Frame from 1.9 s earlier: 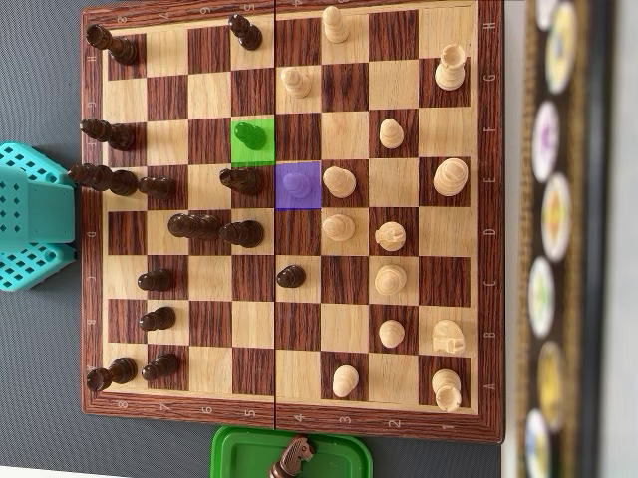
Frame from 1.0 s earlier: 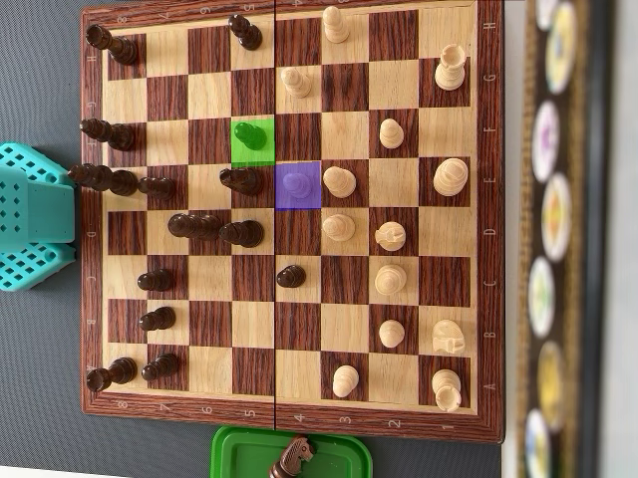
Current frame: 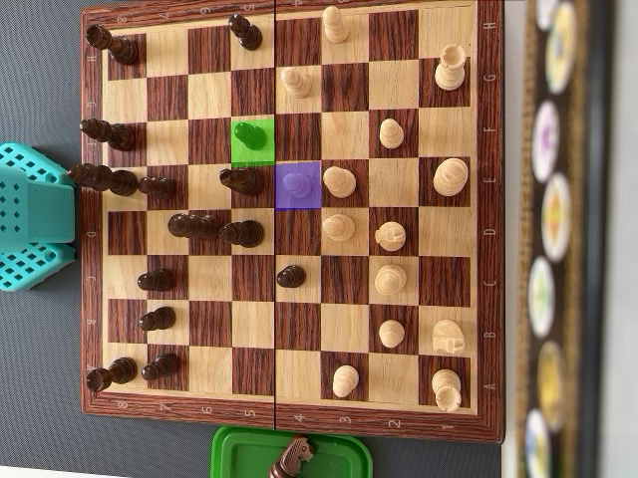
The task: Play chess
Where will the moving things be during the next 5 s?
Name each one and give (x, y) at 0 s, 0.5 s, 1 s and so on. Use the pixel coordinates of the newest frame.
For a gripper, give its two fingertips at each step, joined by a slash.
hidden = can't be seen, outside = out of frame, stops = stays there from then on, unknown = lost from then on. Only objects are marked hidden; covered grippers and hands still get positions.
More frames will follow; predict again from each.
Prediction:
gripper: outside outside outside outside outside outside outside outside (81, 100)/(80, 139) (153, 108)/(159, 136) (192, 97)/(201, 122)

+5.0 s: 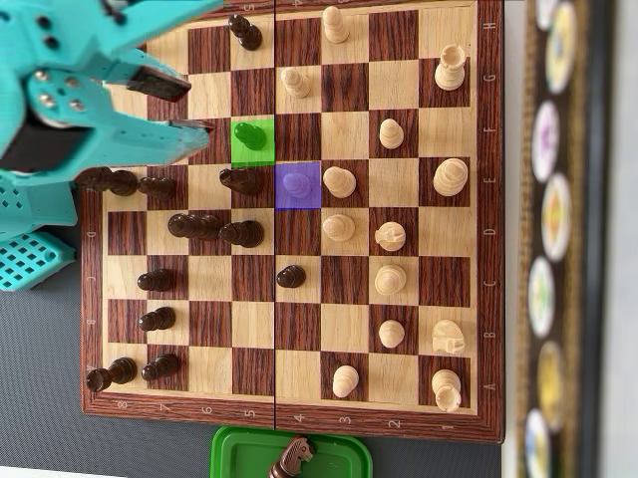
black chess pawn: (249, 134) (249, 134) (249, 134) (249, 134) hidden hidden hidden hidden (256, 107) hidden hidden
gripper: (192, 97)/(201, 122) (187, 80)/(194, 106) (218, 77)/(225, 107) (227, 105)/(234, 142) (241, 106)/(247, 142) (243, 113)/(246, 134) (247, 131)/(250, 152) (246, 131)/(247, 136) (249, 104)/(250, 110) (236, 139)/(236, 146) (202, 327)/(200, 334)

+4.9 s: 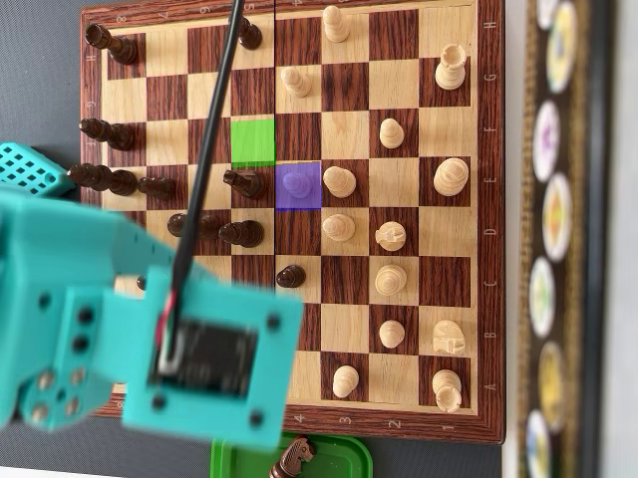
black chess pawn: hidden (249, 408) (292, 437) hidden hidden (373, 451) stops
gripper: (213, 289)/(211, 296) (220, 397)/(217, 402) (283, 441)/(281, 446) (287, 475)/outside outside (297, 476)/outside (229, 446)/(229, 447) (198, 230)/(197, 230) (176, 164)/(176, 164) (176, 163)/(176, 163) (245, 148)/(245, 148)

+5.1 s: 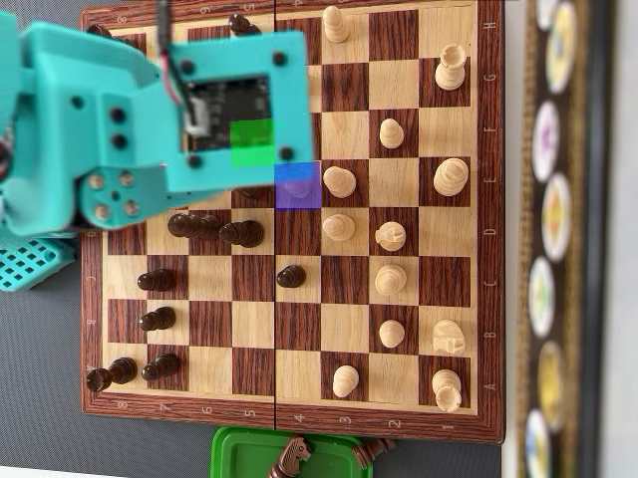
gripper: (253, 152)/(253, 152) (292, 148)/(292, 148) (313, 137)/(313, 137) (315, 146)/(315, 146) (315, 146)/(315, 146) (315, 144)/(315, 144) (315, 145)/(315, 145) (332, 153)/(332, 153) (333, 158)/(333, 158) (318, 164)/(318, 164) (278, 169)/(278, 169)

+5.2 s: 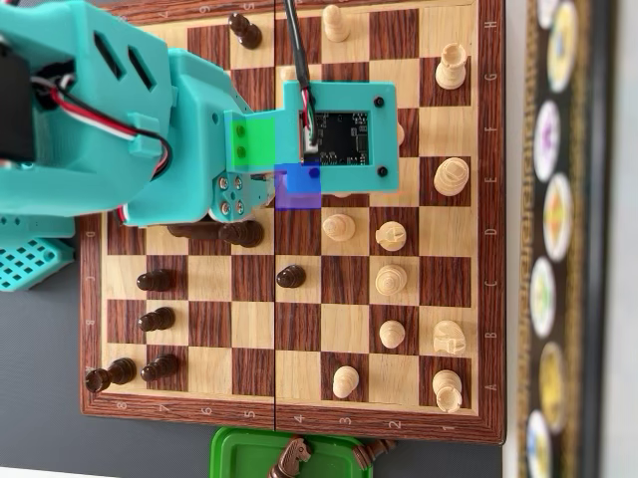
white chess pawn: (297, 184) (297, 184) (297, 184) (297, 184) (297, 184) (297, 184) (299, 185) (293, 187) (281, 188) (251, 164) (238, 124)
gripper: (277, 164)/(277, 164) (278, 160)/(278, 170) (280, 164)/(281, 185) (299, 172)/(299, 193) (299, 172)/(299, 193) (294, 176)/(294, 196) (294, 176)/(294, 192) (294, 176)/(294, 185) (282, 174)/(282, 183) (254, 149)/(255, 158) (237, 113)/(238, 122)

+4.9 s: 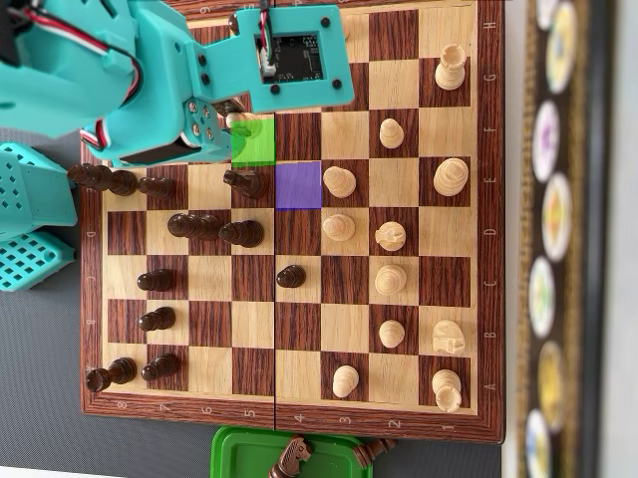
gripper: (239, 118)/(240, 126) (226, 117)/(228, 125) (234, 114)/(235, 123) (234, 119)/(235, 127) (235, 121)/(236, 129) (235, 121)/(236, 130) (235, 121)/(237, 134) (234, 120)/(236, 133) (244, 106)/(247, 124) (245, 101)/(248, 122) (198, 138)/(198, 167)

